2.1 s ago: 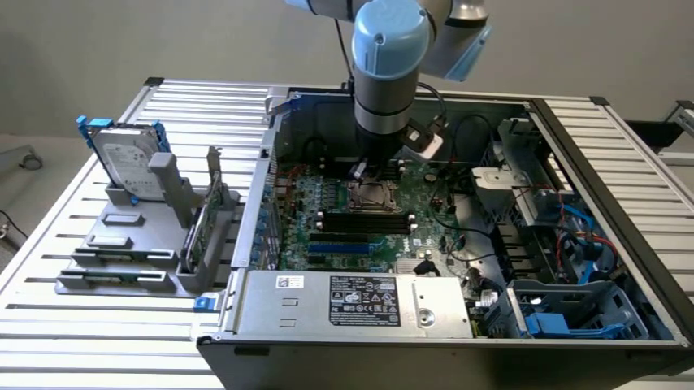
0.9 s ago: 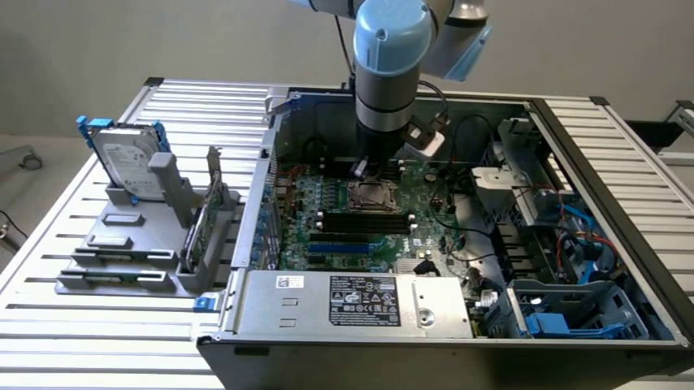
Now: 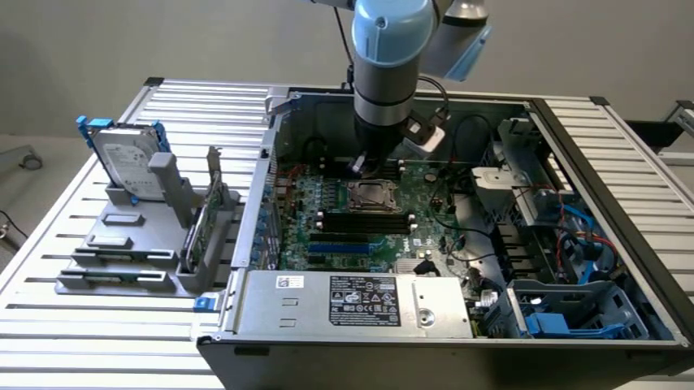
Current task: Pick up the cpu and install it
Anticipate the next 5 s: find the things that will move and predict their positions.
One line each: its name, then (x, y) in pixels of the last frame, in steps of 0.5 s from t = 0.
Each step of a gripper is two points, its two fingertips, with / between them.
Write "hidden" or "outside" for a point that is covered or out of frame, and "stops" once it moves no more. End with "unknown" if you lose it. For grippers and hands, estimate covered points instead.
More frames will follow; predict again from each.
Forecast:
gripper: (376, 172)/(376, 172) (372, 173)/(373, 173) (371, 174)/(371, 174) (370, 174)/(370, 174) (369, 175)/(369, 175) (367, 179)/(367, 178) (364, 183)/(364, 183) (360, 187)/(360, 187) (356, 191)/(356, 191) stops

